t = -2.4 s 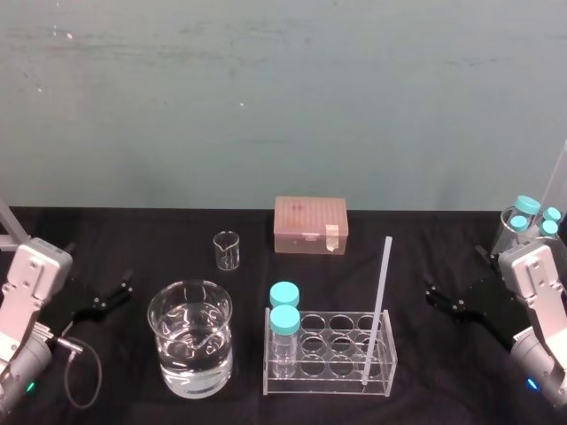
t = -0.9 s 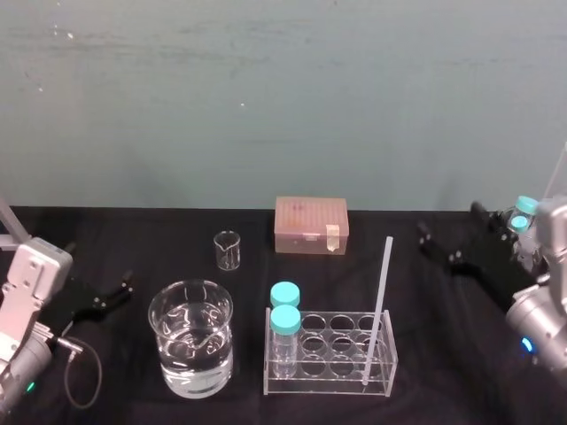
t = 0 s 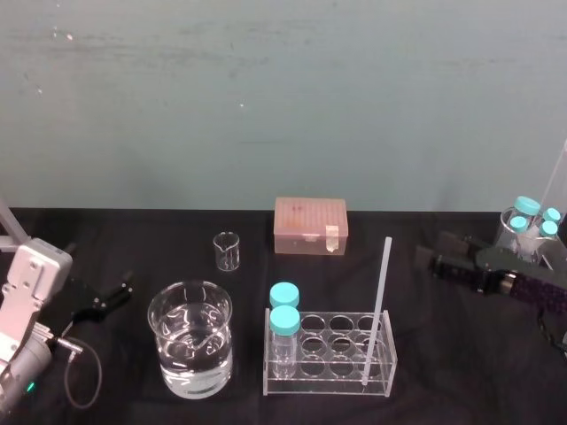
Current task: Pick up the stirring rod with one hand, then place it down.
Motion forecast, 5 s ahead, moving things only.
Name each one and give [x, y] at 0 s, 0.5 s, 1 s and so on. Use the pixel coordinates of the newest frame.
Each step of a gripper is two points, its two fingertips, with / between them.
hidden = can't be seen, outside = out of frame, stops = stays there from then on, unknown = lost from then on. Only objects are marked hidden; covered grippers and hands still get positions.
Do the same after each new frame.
white stirring rod: [377, 310] [377, 310] [377, 310] [377, 310] [377, 310] [377, 310] [376, 313] [381, 291] [383, 260] [377, 227] [371, 193]
robot's right gripper: [414, 248]/[437, 236] [376, 277]/[398, 264] [358, 282]/[380, 268] [354, 284]/[375, 270] [354, 285]/[375, 271] [358, 281]/[370, 273] [367, 279]/[369, 277] [369, 272]/[371, 270] [384, 219]/[386, 216] [377, 171]/[379, 168] [362, 163]/[365, 161]

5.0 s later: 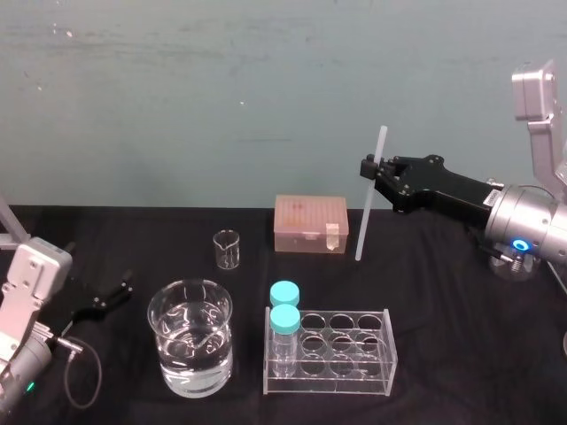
white stirring rod: [371, 193] [370, 193] [370, 193] [370, 193] [370, 193] [370, 193] [382, 196] [397, 200] [412, 204] [412, 253] [405, 287]
robot's right gripper: [362, 163]/[365, 161] [361, 163]/[364, 161] [361, 163]/[364, 161] [361, 163]/[364, 160] [361, 163]/[364, 160] [361, 163]/[364, 160] [361, 163]/[364, 160] [362, 164]/[365, 162] [403, 160]/[405, 157] [409, 242]/[410, 238] [393, 263]/[394, 259]

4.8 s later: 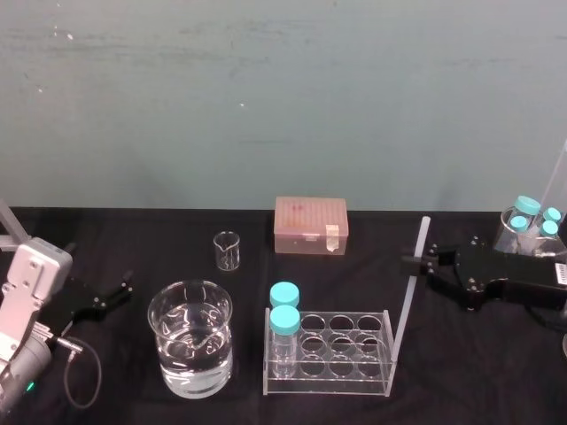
white stirring rod: [410, 289] [398, 285] [392, 286] [386, 301] [384, 312] [382, 322] [382, 324] [382, 319] [381, 315] [378, 316] [369, 324]
robot's right gripper: [400, 260]/[401, 257] [387, 258]/[388, 254] [382, 259]/[383, 255] [376, 274]/[378, 270] [375, 290]/[376, 287] [372, 301]/[373, 297] [371, 302]/[372, 299] [365, 311]/[371, 289] [362, 321]/[374, 280] [363, 309]/[377, 267] [374, 231]/[395, 190]

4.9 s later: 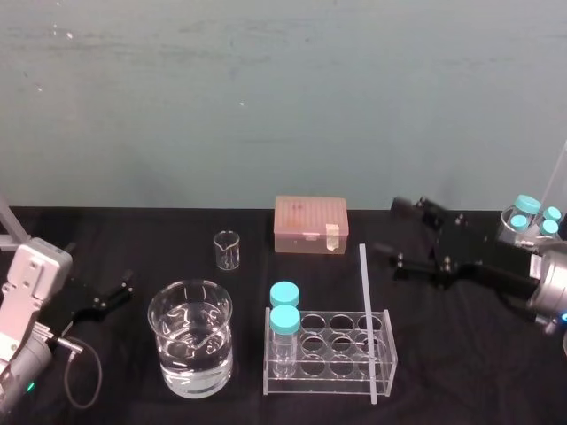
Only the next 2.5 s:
robot's right gripper: [372, 246]/[390, 204] [396, 181]/[436, 152] [400, 191]/[444, 173] [395, 217]/[437, 204] stops

